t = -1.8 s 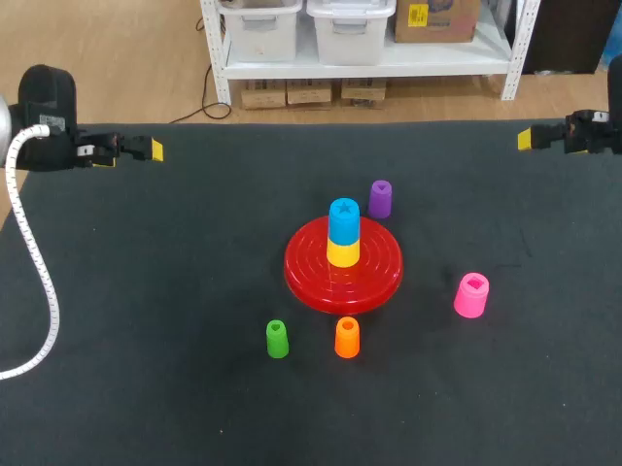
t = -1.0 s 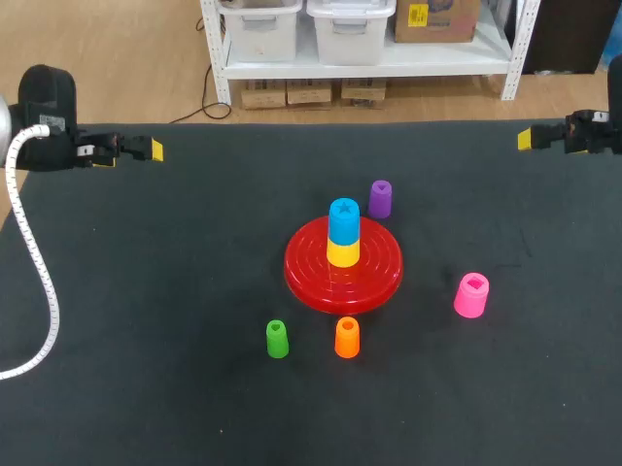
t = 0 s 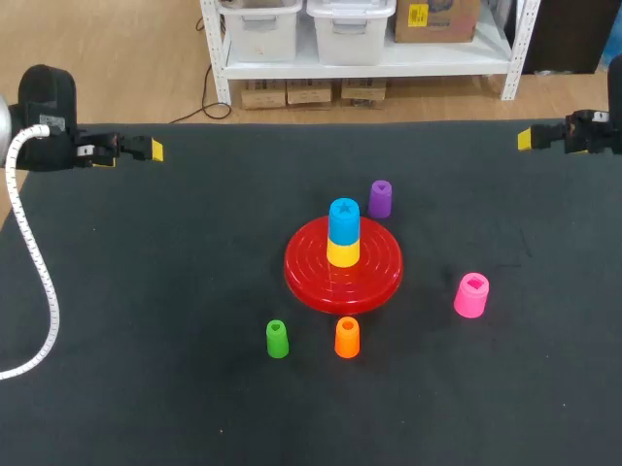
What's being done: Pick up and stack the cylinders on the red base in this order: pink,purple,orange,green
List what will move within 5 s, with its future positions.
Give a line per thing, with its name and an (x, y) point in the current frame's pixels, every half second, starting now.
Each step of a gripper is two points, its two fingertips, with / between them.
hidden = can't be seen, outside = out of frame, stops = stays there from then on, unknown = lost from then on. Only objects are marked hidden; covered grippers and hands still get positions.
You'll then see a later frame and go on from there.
robot's left gripper: (114, 161)/(158, 155) (119, 161)/(163, 159) (123, 181)/(158, 207) (126, 147)/(140, 185) (143, 155)/(145, 194) (137, 154)/(143, 196) stops
robot's right gripper: (522, 144)/(566, 147) (522, 144)/(566, 147) (522, 144)/(566, 147) (522, 144)/(566, 147) (522, 144)/(566, 147) (522, 144)/(566, 147) (522, 144)/(566, 147) (522, 144)/(566, 147) (488, 177)/(531, 171) (450, 269)/(492, 240) (453, 295)/(498, 260)

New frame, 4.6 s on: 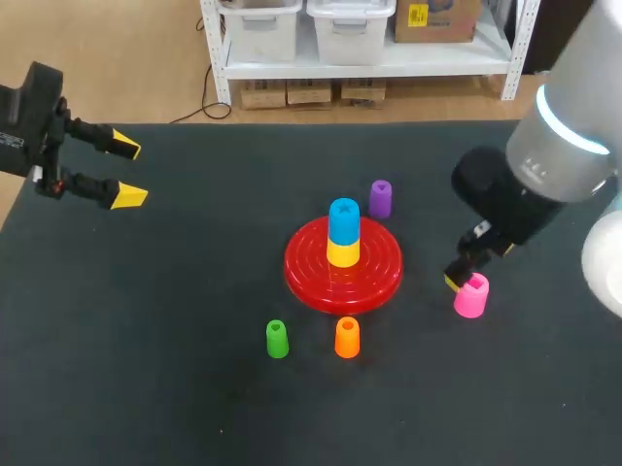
pink cylinder: (471, 295) (471, 295) (471, 295) (471, 295) (471, 295) (471, 295) (471, 294) (435, 233) (378, 183) (353, 172) (349, 171)
robot's right gripper: (455, 284)/(496, 252) (454, 298)/(500, 265) (459, 298)/(502, 274) (472, 293)/(491, 282) (472, 294)/(492, 283) (468, 294)/(488, 283) (466, 292)/(485, 281) (436, 229)/(456, 218) (367, 172)/(387, 160) (340, 169)/(359, 156) (346, 169)/(365, 156)

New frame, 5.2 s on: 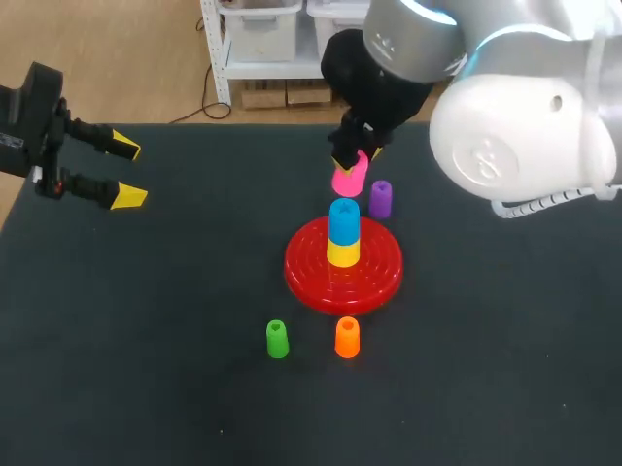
pink cylinder: (350, 172) (346, 180) (342, 188) (341, 193) (343, 198) stops
robot's right gripper: (346, 169)/(365, 157) (341, 182)/(360, 169) (337, 186)/(356, 172) (332, 189)/(351, 176) (336, 193)/(355, 180) (338, 201)/(357, 188) (320, 186)/(364, 157) (331, 169)/(386, 142) (365, 164)/(424, 150) (361, 186)/(415, 175) (361, 187)/(414, 174)

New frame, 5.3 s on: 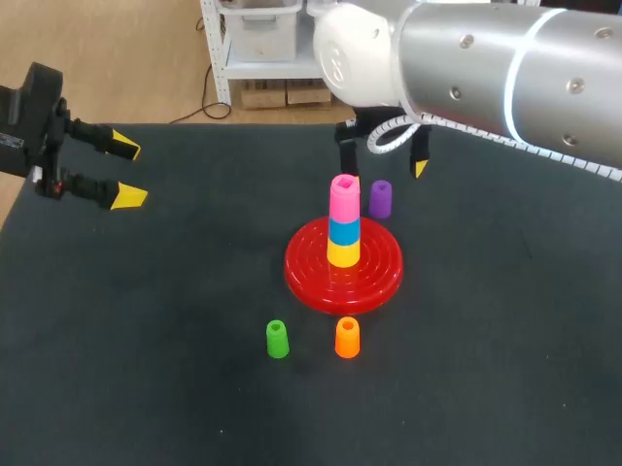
purple cylinder: (380, 199) (380, 199) (380, 199) (380, 199) (380, 199) (380, 199) (381, 194) (373, 151) (355, 106) (348, 138) (355, 141)
robot's right gripper: (362, 188)/(415, 175) (362, 189)/(415, 176) (364, 189)/(417, 180) (361, 196)/(408, 187) (371, 193)/(394, 188) (370, 195)/(395, 190) (374, 193)/(393, 189) (370, 139)/(390, 134) (347, 97)/(366, 90) (340, 130)/(358, 120) (347, 132)/(366, 123)

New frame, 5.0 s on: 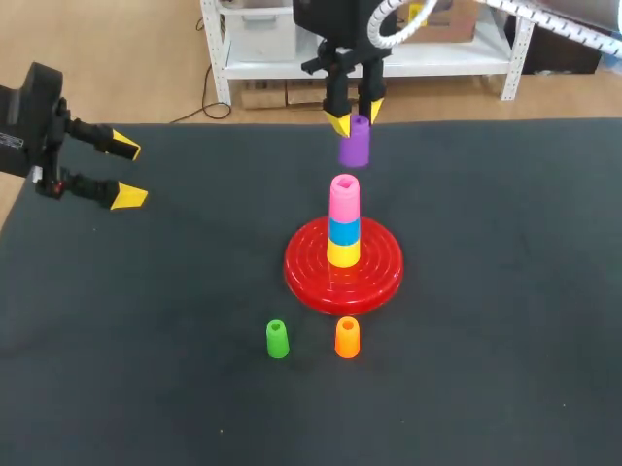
purple cylinder: (355, 141) (353, 153) (350, 163) (349, 167) (347, 171) (346, 173) (345, 172) (345, 172) hidden hidden hidden
robot's right gripper: (347, 132)/(366, 123) (348, 141)/(366, 130) (342, 159)/(360, 147) (338, 165)/(355, 153) (335, 165)/(353, 153) (339, 165)/(357, 154) (343, 171)/(362, 161) (326, 159)/(354, 145) (307, 176)/(354, 134) (347, 311)/(373, 256) (352, 316)/(379, 265)

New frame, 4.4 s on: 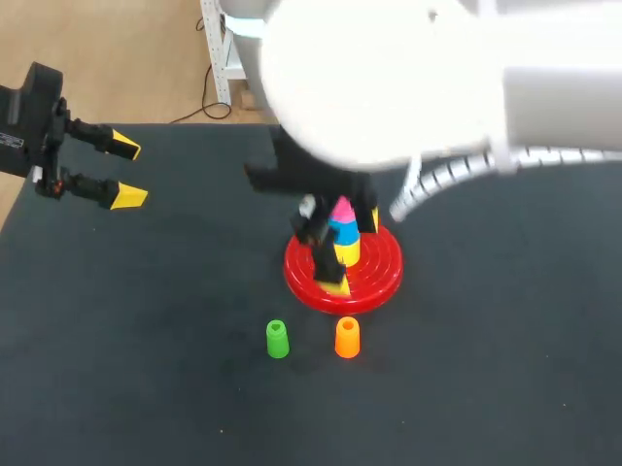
orange cylinder: (347, 337) (347, 337) (347, 337) (347, 337) (347, 337) (347, 337) (345, 311) (339, 245) (338, 192) (343, 159) (344, 142)
robot's right gripper: (344, 290)/(369, 234) (352, 316)/(379, 265) (351, 332)/(375, 279) (349, 354)/(369, 304) (340, 357)/(361, 305) (340, 349)/(358, 309) (346, 337)/(354, 320) (342, 285)/(350, 269) (344, 151)/(356, 137) (348, 131)/(359, 120) (341, 133)/(353, 122)

